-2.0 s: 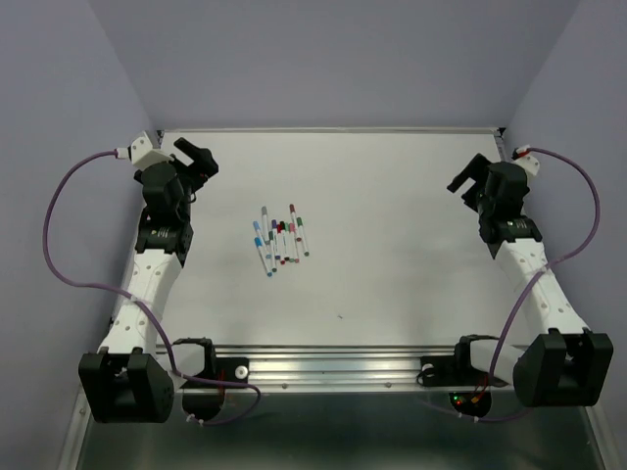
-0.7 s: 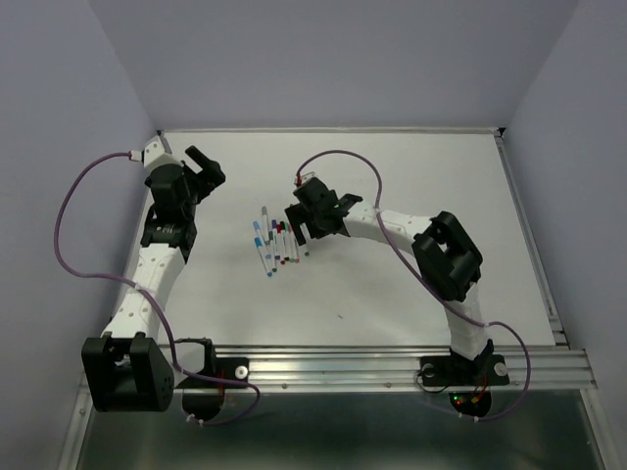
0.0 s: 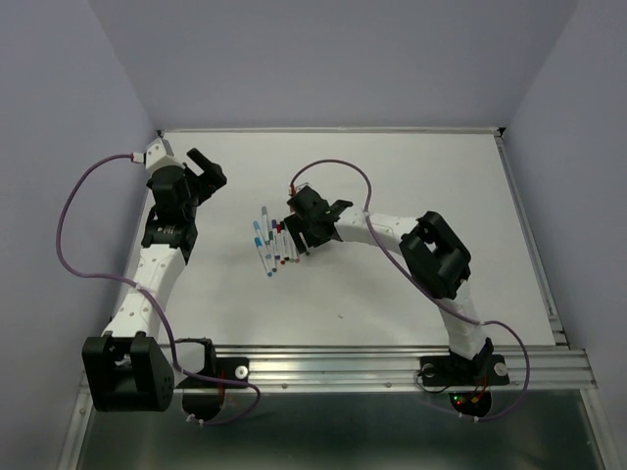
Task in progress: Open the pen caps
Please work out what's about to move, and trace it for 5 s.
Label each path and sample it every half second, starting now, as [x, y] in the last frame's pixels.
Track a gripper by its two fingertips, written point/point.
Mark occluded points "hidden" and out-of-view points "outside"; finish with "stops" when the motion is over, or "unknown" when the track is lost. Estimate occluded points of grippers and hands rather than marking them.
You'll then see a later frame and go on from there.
white pen with dark green end: [303, 237] [308, 240] [314, 242] [321, 245] [319, 230] [315, 212] [314, 210] [316, 218] [333, 241] [384, 230] [418, 226]
dark green pen cap: hidden hidden hidden hidden hidden [307, 194] [306, 191] [293, 178] [252, 149] hidden hidden
brown pen cap: [292, 209] [287, 209] [282, 209] [276, 209] stops
robot's left gripper: [191, 183]/[217, 166] [191, 183]/[217, 166] [192, 184]/[218, 167] [210, 186]/[235, 171] [270, 192]/[292, 184] [303, 184]/[317, 180] [315, 183]/[315, 183] [305, 177]/[307, 176] [248, 137]/[250, 136] [234, 168]/[236, 166] [221, 183]/[223, 182]
robot's right gripper: [303, 246]/[326, 234] [301, 241]/[315, 234] [305, 239]/[307, 238] [319, 248]/[321, 247] [324, 230]/[327, 230] [314, 213]/[317, 212] [314, 211]/[316, 210] [310, 211]/[312, 209] [323, 244]/[325, 243] [393, 220]/[395, 221] [420, 228]/[422, 228]

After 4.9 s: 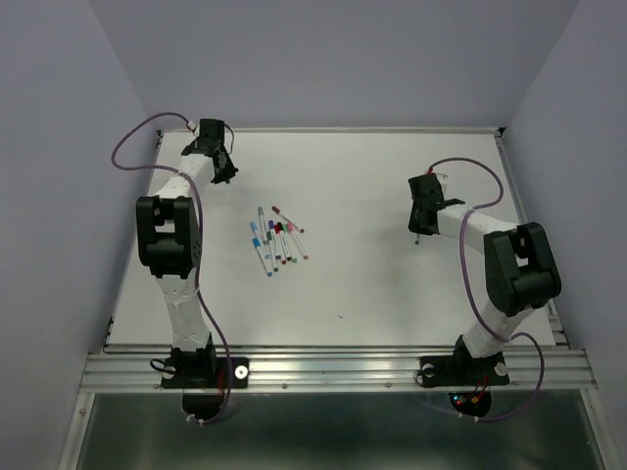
robot's left gripper: [225, 179]/[228, 178] [220, 194]/[222, 193] [218, 197]/[227, 193] [213, 199]/[233, 190] [196, 168]/[224, 154] [195, 183]/[223, 167] [196, 185]/[223, 169] stops
robot's right gripper: [418, 228]/[421, 228] [418, 226]/[420, 227] [414, 226]/[420, 227] [405, 223]/[427, 227] [384, 203]/[415, 202] [303, 209]/[328, 193] [306, 229]/[327, 208] [303, 236]/[323, 215] [295, 230]/[310, 215] [294, 224]/[298, 220] [298, 220]/[298, 220]

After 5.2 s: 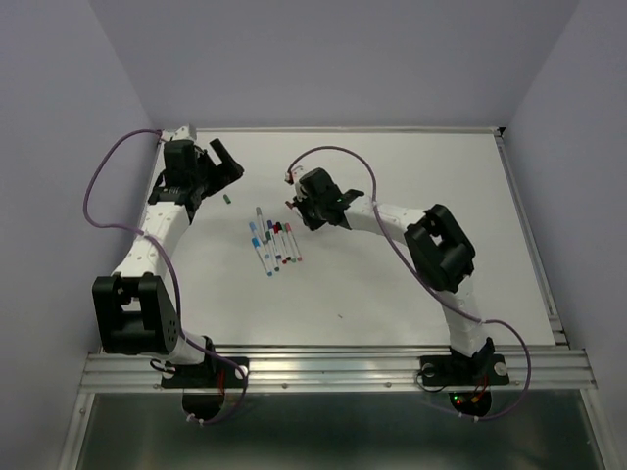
white pen with brown end: [300, 215] [307, 188] [301, 194] [301, 197] [304, 213] [314, 225] [365, 211] [399, 210] [410, 211] [428, 222] [429, 227]
brown pen cap: [289, 205] [297, 174] [291, 178] [291, 177] hidden hidden hidden [214, 206] stops
robot's left gripper: [217, 183]/[242, 169] [271, 177]/[294, 168] [285, 172]/[300, 166] [292, 170]/[297, 168] [289, 163]/[292, 161] [213, 131]/[216, 128] [207, 177]/[210, 174] [211, 204]/[215, 202] [208, 208]/[223, 197] [189, 174]/[214, 156] [187, 179]/[212, 160]
robot's right gripper: [307, 220]/[308, 220] [311, 199]/[311, 199] [303, 202]/[303, 202] [302, 201]/[303, 200] [301, 197]/[301, 197] [312, 237]/[312, 237] [374, 214]/[374, 214] [401, 216]/[401, 216] [410, 217]/[411, 217] [430, 227]/[431, 227] [427, 232]/[433, 234]

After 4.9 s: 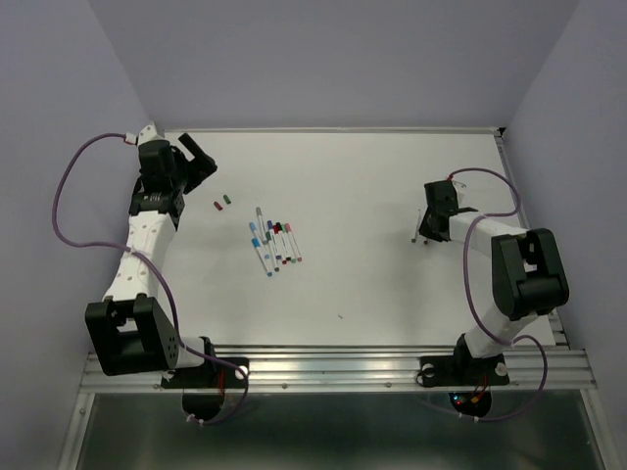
white pen with pink end: [293, 242] [293, 242] [293, 242] [293, 242] [293, 242] [302, 238] [310, 239] [317, 234] [313, 206] [313, 204] [314, 200]
pink pen cap: [287, 227] [287, 227] [287, 227] [287, 227] hidden hidden [296, 225] hidden [304, 188] [304, 188] [308, 183]
robot's left gripper: [186, 179]/[211, 160] [187, 179]/[212, 161] [191, 179]/[216, 161] [195, 183]/[220, 166] [196, 183]/[220, 166] [196, 185]/[221, 168] [197, 184]/[221, 167] [248, 187]/[273, 176] [287, 179]/[310, 172] [298, 181]/[314, 176] [309, 177]/[312, 176]
robot's right gripper: [428, 232]/[432, 234] [422, 219]/[446, 228] [358, 207]/[388, 206] [298, 232]/[325, 220] [292, 242]/[317, 228] [297, 242]/[313, 233] [308, 241]/[309, 240] [318, 231]/[318, 231] [313, 205]/[314, 205] [312, 202]/[313, 202] [315, 196]/[315, 196]

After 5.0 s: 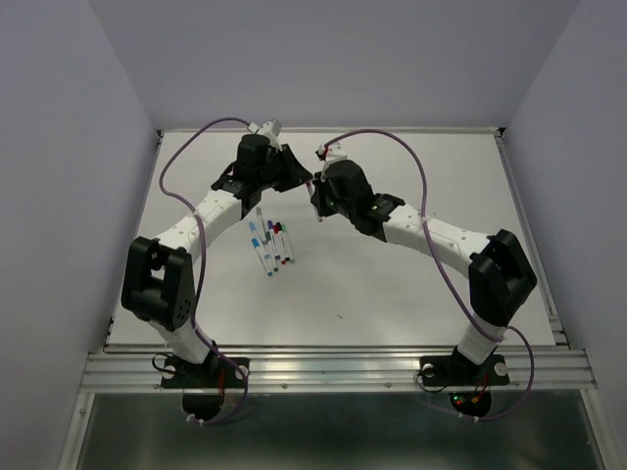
white pen with pink end: [315, 201] [301, 189] [258, 159] [269, 172] [283, 178] [298, 199] [315, 227] [352, 210] [356, 212] [362, 212] [390, 221]
pink pen cap: [309, 183] [295, 173] [248, 144] [260, 157] [274, 162] [276, 162] [231, 148] [222, 195] [224, 210] [228, 206] [228, 206]
robot's left gripper: [309, 177]/[312, 176] [300, 170]/[304, 169] [241, 136]/[244, 134] [258, 150]/[262, 148] [282, 154]/[285, 153] [285, 167]/[288, 165] [232, 135]/[235, 132] [219, 193]/[222, 191] [221, 210]/[228, 204] [218, 212]/[233, 200] [196, 169]/[222, 151]
robot's right gripper: [315, 196]/[315, 196] [307, 198]/[307, 197] [313, 236]/[313, 236] [292, 205]/[311, 194] [283, 192]/[291, 187] [295, 204]/[298, 203] [311, 236]/[314, 235] [347, 219]/[350, 219] [354, 221]/[358, 221] [362, 220]/[365, 220] [400, 222]/[403, 223]

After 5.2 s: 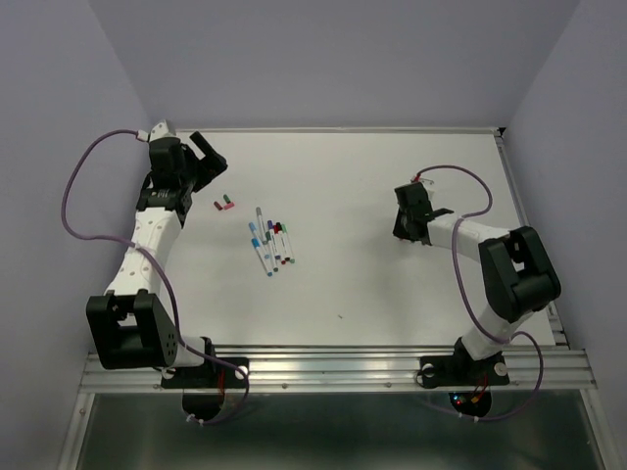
white pen with light green cap: [288, 244] [288, 244] [288, 244] [288, 244] [289, 243] [289, 243] [297, 240] [309, 239] [312, 222] [307, 201] [306, 202]
robot's left gripper: [198, 177]/[223, 159] [199, 179]/[224, 161] [201, 180]/[226, 162] [206, 185]/[231, 167] [208, 187]/[232, 170] [209, 187]/[233, 170] [209, 187]/[233, 170] [211, 186]/[235, 170] [258, 184]/[281, 174] [284, 182]/[305, 173] [303, 181]/[305, 180]
robot's right gripper: [401, 230]/[404, 231] [399, 231]/[408, 233] [389, 217]/[420, 223] [316, 227]/[345, 219] [287, 237]/[314, 225] [288, 241]/[315, 229] [293, 242]/[313, 233] [310, 244]/[312, 243] [307, 212]/[310, 211] [307, 203]/[310, 202] [304, 203]/[307, 202]

